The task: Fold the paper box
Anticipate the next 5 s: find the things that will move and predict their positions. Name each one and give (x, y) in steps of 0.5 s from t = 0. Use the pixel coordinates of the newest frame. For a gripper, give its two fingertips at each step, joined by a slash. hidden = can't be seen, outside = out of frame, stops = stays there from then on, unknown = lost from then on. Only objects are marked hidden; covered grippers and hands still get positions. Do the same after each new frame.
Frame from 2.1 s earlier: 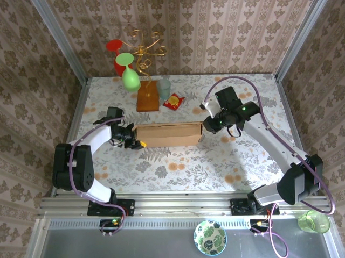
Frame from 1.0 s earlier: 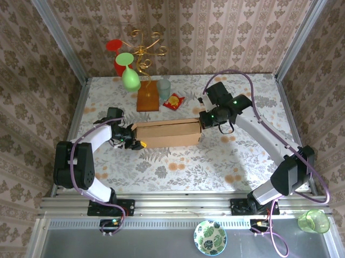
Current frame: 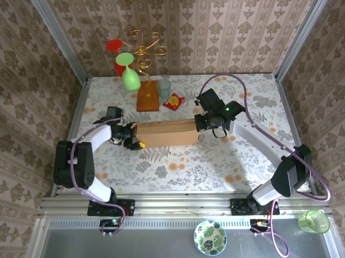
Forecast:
robot's left gripper: (144, 145)/(143, 132) (132, 144)/(133, 128) (118, 134)/(120, 130) (122, 129)/(127, 127) (123, 128)/(131, 128) (129, 126)/(132, 126) (132, 124)/(132, 124) (133, 126)/(133, 126) (134, 128)/(134, 128) stops

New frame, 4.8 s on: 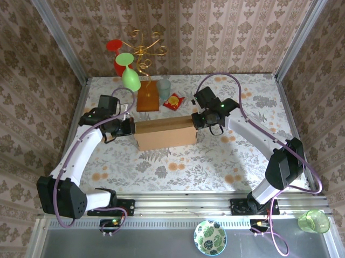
brown cardboard box: (165, 133) (167, 133) (167, 133) (168, 133) (168, 132) (168, 132) (169, 132) (170, 133) (175, 136) (181, 140) (183, 141)
robot's left gripper: (134, 130)/(134, 130) (134, 129)/(134, 129) (135, 129)/(135, 129) (135, 129)/(136, 129) (132, 131)/(139, 128) (129, 134)/(136, 126) (136, 130)/(137, 128) (139, 133)/(141, 131) (148, 145)/(151, 143) (144, 146)/(148, 141) (93, 142)/(109, 128)
robot's right gripper: (196, 123)/(198, 122) (192, 121)/(203, 123) (192, 116)/(198, 130) (196, 119)/(199, 131) (196, 120)/(198, 129) (196, 121)/(198, 128) (196, 122)/(197, 128) (200, 125)/(203, 130) (210, 142)/(213, 145) (217, 141)/(226, 146) (241, 123)/(262, 129)

